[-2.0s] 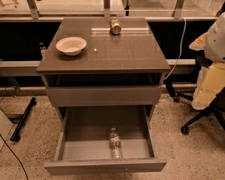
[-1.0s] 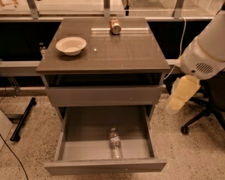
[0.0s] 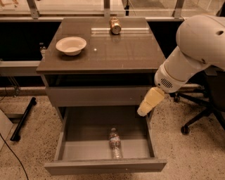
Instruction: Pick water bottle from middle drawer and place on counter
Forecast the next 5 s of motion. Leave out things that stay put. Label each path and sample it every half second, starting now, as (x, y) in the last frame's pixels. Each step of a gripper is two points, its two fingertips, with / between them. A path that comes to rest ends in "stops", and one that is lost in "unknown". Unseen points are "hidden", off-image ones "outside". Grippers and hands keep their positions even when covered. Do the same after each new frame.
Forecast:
robot gripper with yellow fingers: (141, 114)/(158, 81) (135, 113)/(155, 86) (122, 114)/(145, 96) (113, 118)/(139, 105) (109, 124)/(137, 112) (105, 130)/(135, 120) (103, 134)/(133, 128) (104, 138)/(133, 136) (104, 141)/(133, 142) (107, 143)/(130, 144) (110, 145)/(126, 145)

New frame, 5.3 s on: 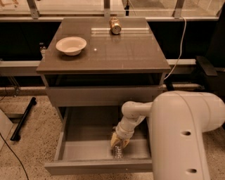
clear plastic water bottle: (117, 143) (120, 141) (124, 133) (128, 121) (135, 104) (142, 87) (146, 75) (148, 66) (149, 56) (148, 49) (141, 45)
robot gripper with yellow fingers: (112, 146)/(124, 146) (116, 142)/(126, 144) (119, 135)/(127, 137) (124, 124)/(130, 125) (131, 109)/(137, 107) (138, 94)/(143, 90) (141, 83)/(146, 77) (142, 73)/(147, 67) (144, 65)/(148, 58) (143, 58)/(147, 51) (137, 53)/(142, 46)

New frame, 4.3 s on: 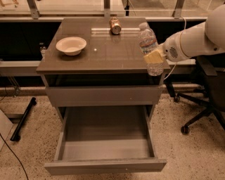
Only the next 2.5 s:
clear plastic water bottle: (150, 50) (143, 46) (136, 42) (129, 40) (124, 40) (123, 40)
robot gripper with yellow fingers: (145, 59)/(148, 52) (139, 55)/(143, 48) (133, 51)/(138, 44) (126, 48)/(133, 41) (122, 48)/(129, 41) (120, 48)/(127, 41)

